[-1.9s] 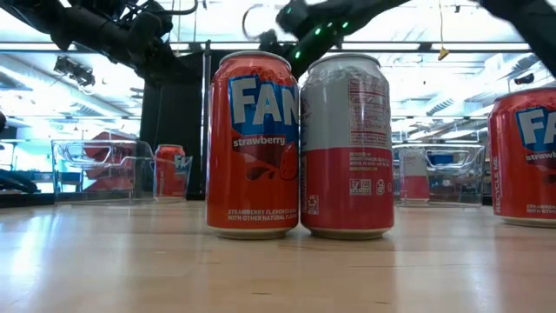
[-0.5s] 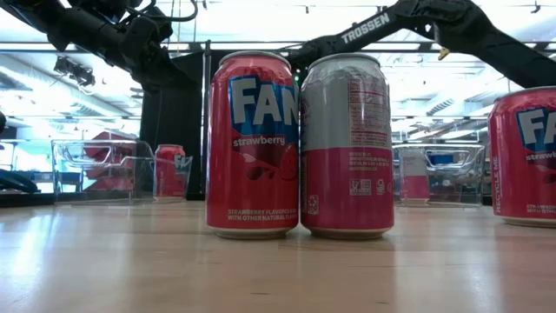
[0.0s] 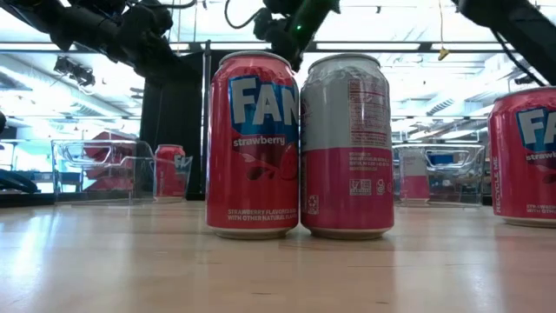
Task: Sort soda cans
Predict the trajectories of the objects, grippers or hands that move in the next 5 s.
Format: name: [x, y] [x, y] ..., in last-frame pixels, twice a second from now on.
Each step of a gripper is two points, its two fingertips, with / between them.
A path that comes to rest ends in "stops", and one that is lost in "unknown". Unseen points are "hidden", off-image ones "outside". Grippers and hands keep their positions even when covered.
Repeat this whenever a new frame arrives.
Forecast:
white and pink soda can: [347, 147] [347, 147] [347, 147] [347, 147] [347, 147] [347, 147] [352, 117] [359, 102] [370, 134] [372, 158] [378, 174]
robot's left gripper: [201, 77]/[201, 77] [197, 66]/[197, 66] [199, 69]/[199, 69] [195, 76]/[195, 76] [193, 79]/[193, 79] [195, 84]/[194, 84] [201, 86]/[201, 86] [202, 84]/[202, 84] [199, 89]/[199, 89] stops
robot's right gripper: [261, 90]/[265, 93] [284, 96]/[284, 96] [334, 59]/[332, 67] [340, 24]/[330, 76] [340, 38]/[326, 100] [350, 76]/[335, 127] [337, 84]/[346, 104] [353, 83]/[372, 86] [351, 127]/[371, 127] [355, 146]/[376, 145] [361, 161]/[381, 160]

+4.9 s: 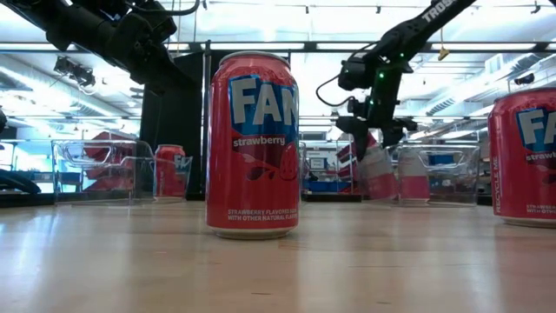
red strawberry Fanta can: [253, 145] [253, 145] [253, 145] [253, 145] [253, 145] [245, 147] [214, 152] stops
robot's left gripper: [199, 90]/[199, 90] [199, 90]/[199, 90] [199, 90]/[199, 90] [198, 74]/[198, 73] [191, 73]/[191, 73] [171, 78]/[171, 78] [174, 75]/[173, 75] [179, 65]/[164, 50] [211, 96]/[183, 57] [225, 119]/[197, 77] [236, 129]/[221, 102]
robot's right gripper: [361, 160]/[381, 159] [362, 160]/[387, 157] [359, 141]/[383, 138] [337, 120]/[342, 122] [309, 100]/[309, 101] [299, 67]/[299, 67] [255, 110]/[255, 110] [251, 115]/[251, 115] [253, 119]/[253, 119] [259, 129]/[259, 129] [260, 131]/[260, 131]

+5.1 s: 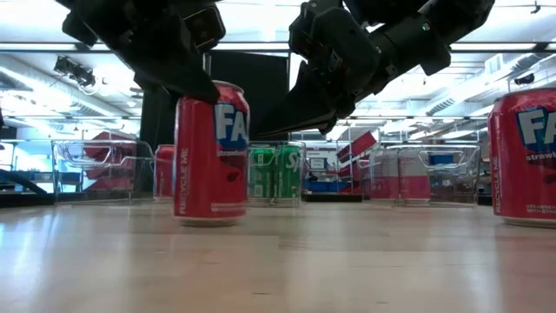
red strawberry Fanta can: [211, 153] [180, 135] [148, 117] [132, 121] [146, 141] [158, 155] [163, 162] [166, 164] [170, 161] [174, 158] [178, 156]
red strawberry Fanta can: [170, 174] [170, 174] [170, 174] [170, 174] [177, 173] [187, 174] [192, 175] [196, 175] [201, 174] [207, 174] [211, 174]
clear plastic bin: [121, 172] [121, 172] [121, 172] [121, 172] [126, 172] [137, 173] [146, 173] [152, 173] [157, 173] [163, 173] [168, 173]
robot's left gripper: [232, 124]/[218, 98] [186, 60]/[194, 46] [126, 67]/[146, 63] [132, 106]/[154, 104] [140, 122]/[161, 119] [151, 143]/[172, 144] [161, 151]/[182, 151] [160, 155]/[180, 154] [158, 154]/[185, 153] [165, 148]/[182, 149] [172, 130]/[187, 128]
robot's right gripper: [260, 131]/[260, 131] [259, 130]/[259, 130] [256, 126]/[256, 126] [255, 124]/[255, 124] [254, 122]/[254, 122] [254, 121]/[254, 121] [253, 121]/[253, 121] [253, 121]/[253, 121] [253, 121]/[253, 121] [253, 120]/[253, 120] [254, 91]/[255, 93]

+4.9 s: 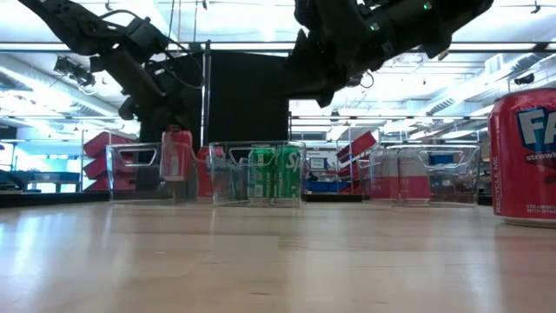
red strawberry Fanta can: [177, 155] [179, 163] [181, 171] [182, 175] stops
clear plastic bin: [168, 173] [168, 173] [168, 173] [168, 173] [168, 173] [170, 173] [174, 173] [178, 174] stops
robot's left gripper: [173, 128]/[188, 127] [176, 150]/[192, 148] [179, 144]/[198, 142] [193, 103]/[202, 101] [177, 81]/[177, 80] [174, 158]/[174, 158] [201, 161]/[201, 161] [204, 105]/[204, 105] [201, 96]/[201, 96] [197, 103]/[197, 103] [197, 103]/[197, 103]
robot's right gripper: [255, 95]/[256, 97] [254, 92]/[255, 94] [254, 91]/[256, 95] [267, 119]/[270, 121] [294, 158]/[295, 158] [297, 160]/[298, 160] [301, 141]/[302, 141] [371, 67]/[372, 81] [509, 89]/[525, 91] [518, 110]/[550, 111] [522, 128]/[552, 129]

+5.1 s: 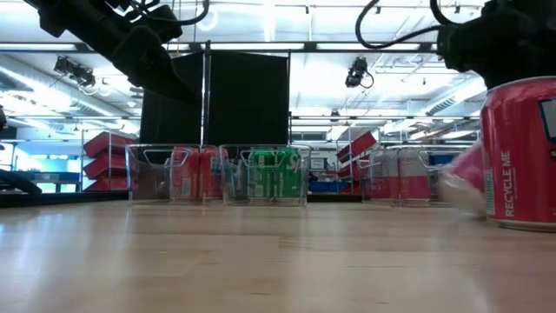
red strawberry Fanta can: [529, 155] [529, 155] [529, 155] [527, 154] [509, 155] stops
white and pink soda can: [484, 173] [452, 190] [450, 190] [444, 190] [414, 190] [387, 190] [383, 190] [380, 190] [370, 190] [366, 174] [373, 127]
robot's left gripper: [197, 103]/[197, 103] [196, 103]/[196, 103] [191, 110]/[191, 110] stops
robot's right gripper: [509, 127]/[539, 130] [473, 115]/[473, 121] [474, 143]/[464, 147] [490, 166]/[472, 170] [405, 138]/[415, 148] [409, 138]/[434, 147] [404, 151]/[409, 152] [411, 175]/[413, 173] [373, 158]/[391, 167] [367, 213]/[383, 210] [411, 106]/[418, 106]

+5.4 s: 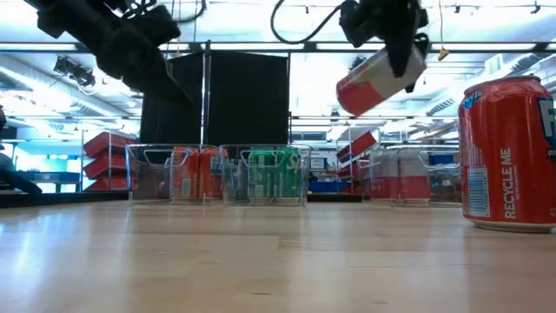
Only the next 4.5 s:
red strawberry Fanta can: [509, 155] [509, 155] [509, 155] [509, 155] [509, 155] [509, 155] [509, 155] [509, 155] [490, 144] [490, 144]
white and pink soda can: [381, 79] [426, 120] [450, 145] [458, 161] [466, 173] [485, 186] [490, 189] [493, 189] [513, 189] [513, 189]
robot's left gripper: [192, 106]/[192, 106] [202, 107]/[202, 107] [204, 108]/[204, 108] [203, 103]/[203, 103] [203, 104]/[203, 104] [202, 105]/[202, 105] [200, 108]/[200, 108] [196, 106]/[196, 106] [196, 107]/[196, 107] [191, 112]/[191, 112]
robot's right gripper: [401, 76]/[411, 89] [477, 89]/[488, 108] [475, 117]/[493, 129] [501, 137]/[518, 147] [494, 138]/[514, 151] [490, 137]/[509, 151] [476, 128]/[476, 129] [507, 91]/[507, 92] [442, 117]/[442, 117] [526, 132]/[530, 129]

